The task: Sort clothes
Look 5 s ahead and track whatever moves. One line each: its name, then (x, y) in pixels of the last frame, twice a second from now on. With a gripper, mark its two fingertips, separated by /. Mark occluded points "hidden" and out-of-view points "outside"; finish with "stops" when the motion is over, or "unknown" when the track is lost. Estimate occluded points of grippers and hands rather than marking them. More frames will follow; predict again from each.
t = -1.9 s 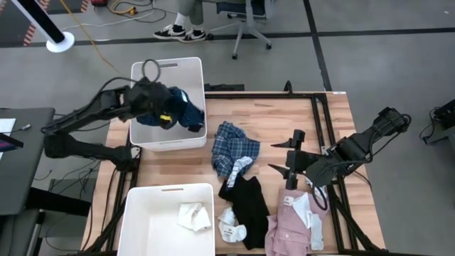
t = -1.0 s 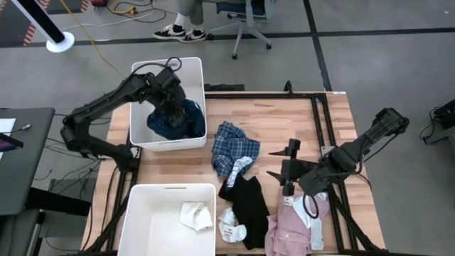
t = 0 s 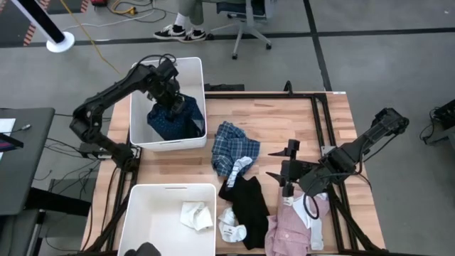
robot's left gripper: (174, 111)/(175, 112) (167, 124)/(169, 125) (169, 124)/(171, 126) (172, 127)/(173, 128) (174, 125)/(177, 128) (181, 108)/(186, 114) (182, 91)/(187, 98) (174, 87)/(179, 96) (158, 99)/(160, 112) (166, 116)/(167, 130) (174, 147)/(171, 162)

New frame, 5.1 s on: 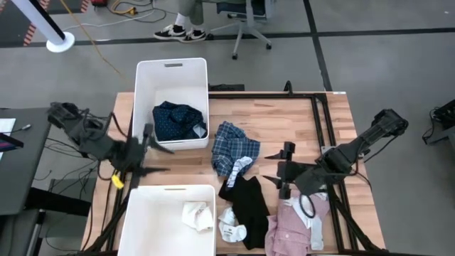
white striped sock: (237, 171) (237, 171) (236, 172) (236, 174) (237, 169) (234, 165) (224, 172) (223, 173) (224, 172) (216, 168) (207, 184)
robot's left gripper: (175, 155)/(171, 170) (179, 184)/(174, 198) (181, 186)/(175, 201) (181, 186)/(176, 200) (184, 177)/(181, 191) (192, 158)/(190, 173) (213, 159)/(209, 175) (229, 169)/(223, 183) (227, 176)/(227, 176) (215, 170)/(215, 170) (189, 187)/(189, 187)
robot's right gripper: (262, 176)/(264, 159) (245, 174)/(246, 158) (239, 169)/(240, 155) (244, 170)/(244, 169) (242, 161)/(242, 161) (239, 157)/(239, 157) (227, 167)/(227, 167) (224, 168)/(224, 168) (227, 166)/(227, 166) (232, 169)/(232, 165) (237, 176)/(235, 162)

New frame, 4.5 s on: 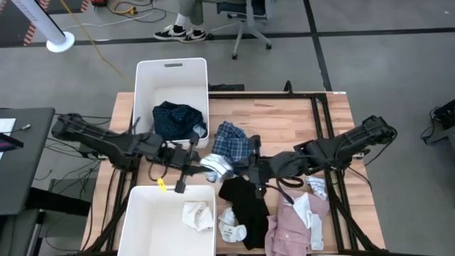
white striped sock: (216, 168) (207, 184) (198, 200) (188, 215) (192, 218) (193, 224) stops
robot's left gripper: (215, 170)/(215, 170) (189, 187)/(189, 187) (177, 214)/(177, 214) (185, 219)/(185, 219) (187, 218)/(187, 219) (188, 216)/(185, 221) (191, 215)/(187, 222) (192, 210)/(188, 218) (187, 204)/(184, 213) (186, 198)/(184, 207) (188, 198)/(185, 207)
robot's right gripper: (232, 169)/(232, 165) (237, 176)/(235, 162) (239, 176)/(237, 163) (239, 177)/(238, 163) (242, 181)/(240, 167) (242, 182)/(240, 168) (244, 187)/(242, 173) (251, 199)/(248, 186) (259, 211)/(255, 199) (264, 219)/(261, 206) (281, 212)/(279, 198)

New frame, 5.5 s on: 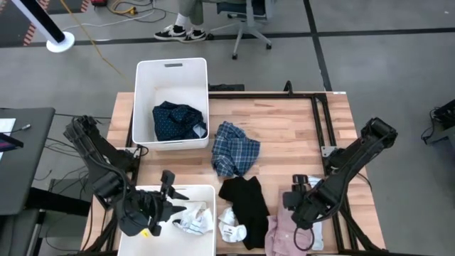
black garment: (248, 208) (248, 208) (248, 208) (248, 208) (247, 208) (243, 207) (244, 202) (249, 194) (252, 188) (249, 184) (246, 175)
blue plaid shirt: (234, 149) (234, 149) (234, 149) (234, 149) (234, 149) (234, 149) (234, 146) (234, 140) (235, 136) stops
robot's left gripper: (188, 199)/(186, 207) (188, 200)/(186, 208) (187, 201)/(185, 209) (189, 199)/(186, 207) (190, 197)/(188, 205) (190, 197)/(188, 205) (190, 197)/(188, 205) (190, 197)/(188, 205) (197, 194)/(195, 202) (211, 185)/(207, 199) (226, 180)/(222, 191)
robot's right gripper: (292, 209)/(291, 195) (295, 207)/(295, 195) (296, 207)/(296, 196) (278, 216)/(275, 202) (273, 224)/(270, 208) (253, 215)/(251, 198) (246, 202)/(246, 194) (252, 191)/(253, 190) (257, 182)/(258, 181) (256, 179)/(256, 178) (254, 166)/(254, 165)

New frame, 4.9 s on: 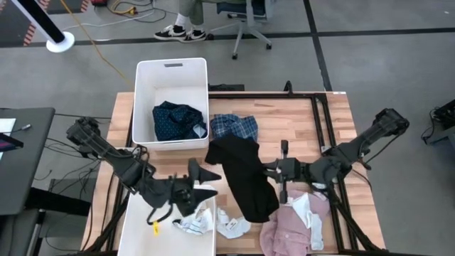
black garment: (246, 176) (244, 172) (244, 170) (243, 172) (242, 171) (240, 169) (237, 165) (229, 156) (200, 110) (180, 78) (175, 83)
robot's left gripper: (222, 178)/(218, 192) (237, 183)/(235, 188) (231, 188)/(231, 192) (235, 177)/(235, 181) (240, 171)/(239, 175) (243, 164)/(244, 169) (241, 167)/(241, 168) (229, 156)/(229, 157) (197, 106)/(199, 109) (169, 69)/(172, 72) (165, 71)/(167, 74)
robot's right gripper: (254, 168)/(254, 167) (253, 163)/(253, 163) (254, 163)/(254, 162) (253, 164)/(253, 164) (252, 164)/(252, 163) (248, 164)/(248, 163) (248, 167)/(248, 162) (251, 176)/(252, 160) (256, 185)/(256, 169) (258, 189)/(257, 173) (258, 189)/(257, 172)

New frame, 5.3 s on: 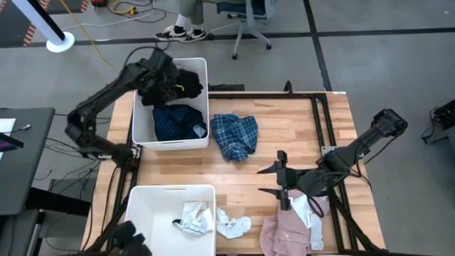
black garment: (171, 86) (171, 97) stops
blue plaid shirt: (235, 136) (235, 136) (235, 136) (235, 136) (235, 136) (234, 136) (234, 135) (233, 137) (231, 142) (230, 140) (222, 142)
robot's left gripper: (168, 78)/(169, 81) (168, 89)/(170, 93) (167, 87)/(171, 95) (167, 80)/(171, 90) (165, 94)/(170, 105) (158, 115)/(162, 126) (161, 128)/(164, 139) (166, 131)/(169, 143) (172, 137)/(174, 150) (186, 139)/(187, 152) (195, 126)/(196, 140)
robot's right gripper: (258, 189)/(258, 173) (259, 190)/(259, 175) (259, 190)/(259, 175) (257, 182)/(258, 167) (248, 164)/(250, 152) (243, 160)/(244, 149) (239, 154)/(241, 146) (238, 151)/(238, 151) (237, 151)/(237, 151) (243, 145)/(243, 145) (243, 146)/(243, 146)

